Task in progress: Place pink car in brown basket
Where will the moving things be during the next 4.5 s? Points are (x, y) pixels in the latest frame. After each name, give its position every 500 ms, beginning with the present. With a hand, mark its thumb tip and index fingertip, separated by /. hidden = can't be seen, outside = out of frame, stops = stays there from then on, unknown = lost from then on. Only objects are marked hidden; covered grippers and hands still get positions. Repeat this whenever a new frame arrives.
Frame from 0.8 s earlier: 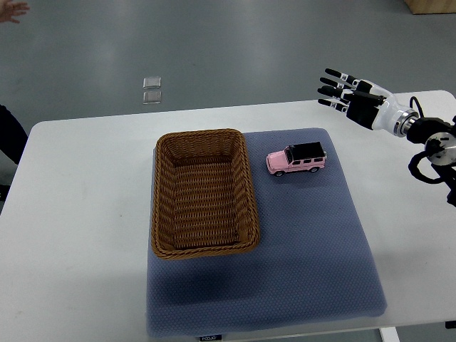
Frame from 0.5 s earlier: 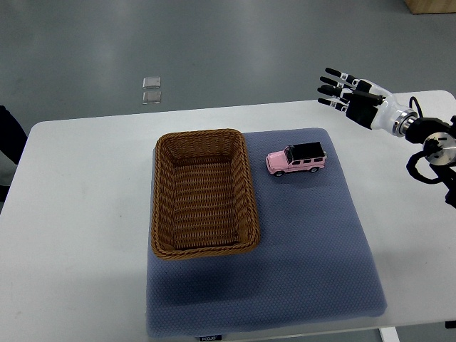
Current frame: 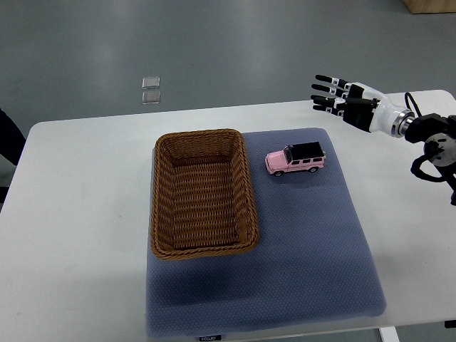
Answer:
pink toy car: (296, 159) (296, 159) (296, 159) (296, 159) (296, 160) (281, 157) (248, 148) (215, 151) (203, 172) (204, 178)
right robot hand: (314, 101)/(316, 77) (306, 133)/(295, 93) (298, 155)/(279, 115) (296, 171)/(274, 132) (293, 172)/(277, 143) (278, 167)/(264, 146) (245, 158)/(230, 136) (214, 160)/(197, 137) (219, 151)/(208, 120) (252, 112)/(250, 76)
human hand on the left: outside outside outside outside outside outside outside (1, 113)/(11, 118) (7, 102)/(22, 106) (11, 88)/(26, 91)

